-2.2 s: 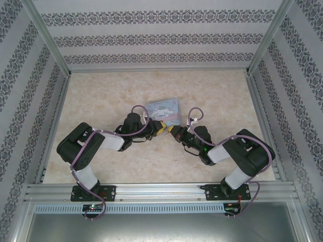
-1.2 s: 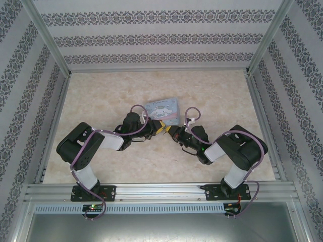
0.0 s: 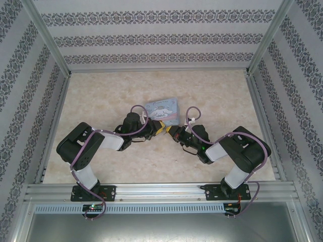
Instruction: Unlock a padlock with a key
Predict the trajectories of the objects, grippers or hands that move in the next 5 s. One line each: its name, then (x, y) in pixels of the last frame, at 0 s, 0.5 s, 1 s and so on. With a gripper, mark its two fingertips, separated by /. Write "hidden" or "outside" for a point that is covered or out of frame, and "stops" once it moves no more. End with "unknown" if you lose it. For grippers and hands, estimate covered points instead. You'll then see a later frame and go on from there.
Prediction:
light blue cartoon tin box: (163, 113) (162, 113) (162, 112) (161, 111) (161, 111) (161, 110) (161, 110) (160, 110) (160, 110) (158, 110) (156, 109)
small blue padlock: (163, 127) (163, 127) (162, 126) (162, 125) (162, 124) (163, 123) (162, 123) (161, 123) (161, 123) (160, 123) (159, 121)
small silver keys on a ring: (166, 131) (166, 130) (166, 130) (166, 128) (166, 127) (167, 126) (166, 125) (166, 125) (166, 125) (164, 124) (164, 122)
robot's left gripper: (164, 126)/(165, 125) (164, 126)/(165, 125) (164, 125)/(164, 125) (164, 125)/(164, 125) (164, 122)/(164, 122) (165, 121)/(165, 120) (164, 122)/(164, 121) (163, 122)/(163, 121) (163, 122)/(163, 121) stops
robot's right gripper: (167, 129)/(167, 129) (168, 128)/(168, 128) (167, 127)/(167, 127) (167, 127)/(167, 127) (167, 124)/(167, 124) (168, 122)/(168, 123) (167, 123)/(167, 123) (167, 122)/(167, 122) (167, 122)/(167, 122) (166, 122)/(166, 122) (165, 119)/(165, 119)

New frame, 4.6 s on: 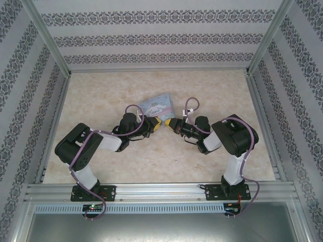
light blue cartoon tin box: (157, 109) (156, 108) (155, 107) (154, 108) (155, 112) (158, 113) (159, 114) (160, 114) (160, 114) (161, 114) (162, 115)
small silver keys on a ring: (164, 124) (164, 122) (161, 119) (160, 122) (161, 128) (163, 131) (164, 133) hidden hidden hidden hidden
robot's left gripper: (161, 122)/(162, 121) (161, 120)/(161, 119) (159, 117)/(160, 116) (158, 118)/(158, 117) (159, 125)/(159, 124) (161, 128)/(161, 127) (162, 129)/(162, 128) stops
robot's right gripper: (165, 122)/(166, 122) (164, 118)/(164, 118) (161, 116)/(161, 116) (159, 115)/(160, 117) (167, 126)/(170, 131) (166, 127)/(172, 127) (168, 141)/(174, 137) (162, 137)/(167, 133) (163, 132)/(164, 132) (163, 134)/(166, 133) (166, 130)/(175, 128)

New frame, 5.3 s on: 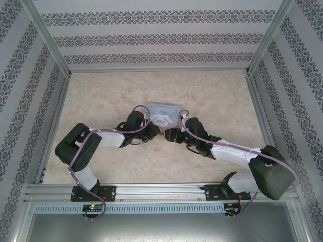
light blue cartoon tin box: (163, 116) (161, 115) (158, 112) (157, 112) (157, 112) (157, 112) (157, 113) (157, 113) (157, 113) (159, 114) (161, 114)
small silver keys on a ring: (164, 136) (165, 137) (165, 136) (165, 136) (164, 135) (160, 134) (158, 133) (159, 133) (160, 134) (162, 134) (163, 134)
robot's left gripper: (162, 132)/(162, 131) (159, 135)/(163, 132) (156, 133)/(163, 128) (146, 130)/(156, 123) (138, 125)/(149, 117) (138, 126)/(149, 118) (138, 126)/(149, 118) (139, 126)/(150, 118) (140, 127)/(151, 118) (140, 120)/(152, 113) (138, 118)/(155, 117)
robot's right gripper: (165, 132)/(174, 132) (162, 130)/(170, 132) (163, 116)/(170, 120) (165, 122)/(171, 123) (159, 128)/(165, 128) (160, 129)/(160, 129) (161, 131)/(166, 131) (155, 127)/(160, 128) (159, 128)/(159, 128) (167, 129)/(167, 129) (167, 129)/(167, 129)

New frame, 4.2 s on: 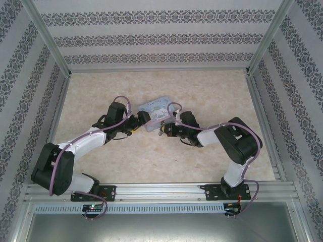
light blue cartoon tin box: (157, 113) (159, 114) (161, 114) (164, 114) (165, 114) (166, 114) (167, 113) stops
small blue padlock: (163, 128) (164, 128) (166, 128) (168, 129) (168, 128) (171, 126) (173, 125) (175, 124) (178, 124) (177, 128) (164, 144)
small silver keys on a ring: (160, 134) (162, 134) (164, 135) (166, 135) (165, 135) (168, 132) (170, 131) (172, 130) (174, 129) (173, 132) (161, 149)
robot's left gripper: (140, 126)/(151, 118) (139, 118)/(154, 113) (137, 120)/(154, 120) (138, 118)/(155, 119) (139, 118)/(156, 119) (141, 117)/(158, 118) (144, 116)/(161, 117) (146, 116)/(162, 117) (146, 116)/(162, 117) (146, 116)/(163, 117) (144, 117)/(161, 119)
robot's right gripper: (164, 128)/(164, 128) (167, 129)/(167, 129) (168, 129)/(168, 129) (170, 129)/(170, 129) (170, 128)/(170, 128) (173, 126)/(173, 126) (176, 124)/(177, 124) (178, 123)/(178, 123) (181, 121)/(181, 121) (182, 123)/(182, 123) (165, 142)/(166, 142)

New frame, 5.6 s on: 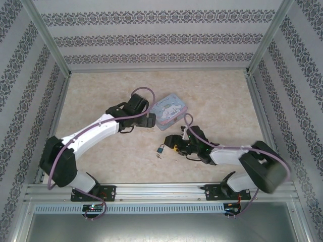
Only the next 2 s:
robot's left gripper: (134, 117)/(152, 119) (109, 107)/(129, 106) (81, 114)/(100, 110) (91, 115)/(109, 113) (96, 114)/(113, 113)
robot's right gripper: (163, 141)/(170, 146) (193, 113)/(205, 121) (216, 110)/(232, 118) (221, 109)/(239, 113) (212, 109)/(229, 110)

